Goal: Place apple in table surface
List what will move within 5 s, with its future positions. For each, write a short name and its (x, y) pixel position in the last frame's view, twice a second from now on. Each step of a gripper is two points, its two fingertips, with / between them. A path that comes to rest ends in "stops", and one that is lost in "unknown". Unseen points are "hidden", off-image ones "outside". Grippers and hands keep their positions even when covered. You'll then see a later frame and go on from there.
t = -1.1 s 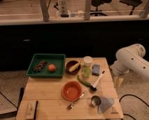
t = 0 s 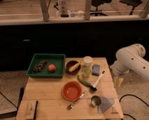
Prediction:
robot's right gripper: (116, 87)/(111, 69) (116, 87)/(111, 70) (108, 86)/(103, 69) (101, 84)/(95, 68) (93, 81)/(86, 65) (87, 79)/(80, 64) (82, 77)/(75, 62) (77, 75)/(70, 61) (74, 74)/(66, 60) (71, 73)/(63, 60) (69, 72)/(60, 59)

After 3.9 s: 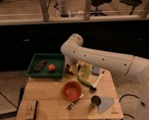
robot's right gripper: (75, 74)/(67, 60) (72, 73)/(64, 60) (69, 72)/(61, 60) (67, 72)/(58, 59) (65, 72)/(56, 60) (64, 72)/(54, 60) (62, 71)/(53, 60) (61, 71)/(51, 60) (60, 70)/(51, 60) (60, 71)/(50, 61) (59, 71)/(50, 62)

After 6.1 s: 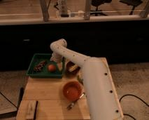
robot's right gripper: (60, 71)/(51, 62) (60, 70)/(52, 62) (61, 70)/(52, 62) (61, 70)/(53, 61) (61, 70)/(53, 61) (61, 70)/(53, 62) (60, 70)/(51, 62) (59, 71)/(49, 64) (57, 72)/(48, 66) (55, 71)/(51, 69) (53, 70)/(53, 70)

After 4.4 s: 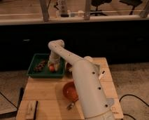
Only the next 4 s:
red apple: (52, 68) (52, 69) (52, 71) (52, 73) (52, 75) (52, 76) (53, 78) (53, 80) (53, 81)
green plastic tray: (47, 66) (47, 67) (47, 67) (47, 68) (47, 69) (47, 70) (47, 71) (47, 72) (47, 73)
bunch of dark grapes: (41, 66) (41, 67) (41, 67) (41, 68) (41, 69) (41, 69) (41, 70) stops
robot's right gripper: (55, 71)/(50, 69) (53, 70)/(53, 70) (53, 69)/(52, 69) (53, 68)/(52, 68) (56, 69)/(55, 69) (55, 71)/(55, 71) (53, 76)/(53, 75) (52, 80)/(51, 80) (51, 81)/(50, 81)

